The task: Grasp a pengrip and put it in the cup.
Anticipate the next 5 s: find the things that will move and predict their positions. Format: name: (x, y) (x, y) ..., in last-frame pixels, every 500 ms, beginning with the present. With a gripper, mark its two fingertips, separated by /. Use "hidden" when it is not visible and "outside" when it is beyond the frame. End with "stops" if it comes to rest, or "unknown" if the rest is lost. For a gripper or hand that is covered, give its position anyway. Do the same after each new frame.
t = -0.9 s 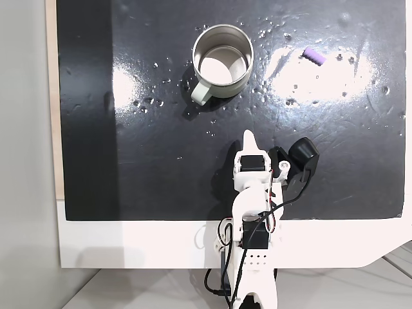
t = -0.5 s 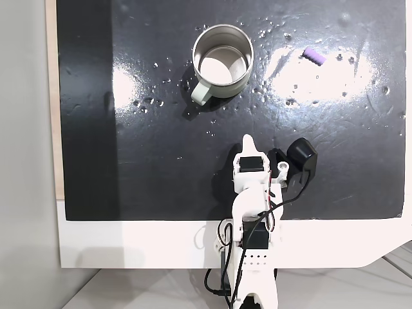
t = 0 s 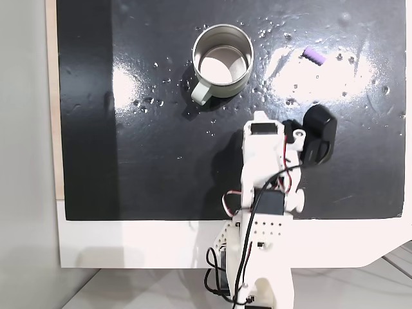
purple pengrip: (314, 57) (314, 57) hidden hidden hidden hidden (314, 53) (306, 50) (274, 42) (229, 38) (220, 52)
gripper: (260, 113)/(260, 113) (277, 73)/(277, 73) (292, 55)/(294, 51) (295, 53)/(298, 45) (303, 53)/(306, 44) (313, 58)/(320, 45) (317, 63)/(322, 55) (322, 61)/(322, 60) (284, 35)/(284, 34) (235, 39)/(235, 38) (240, 48)/(244, 22)

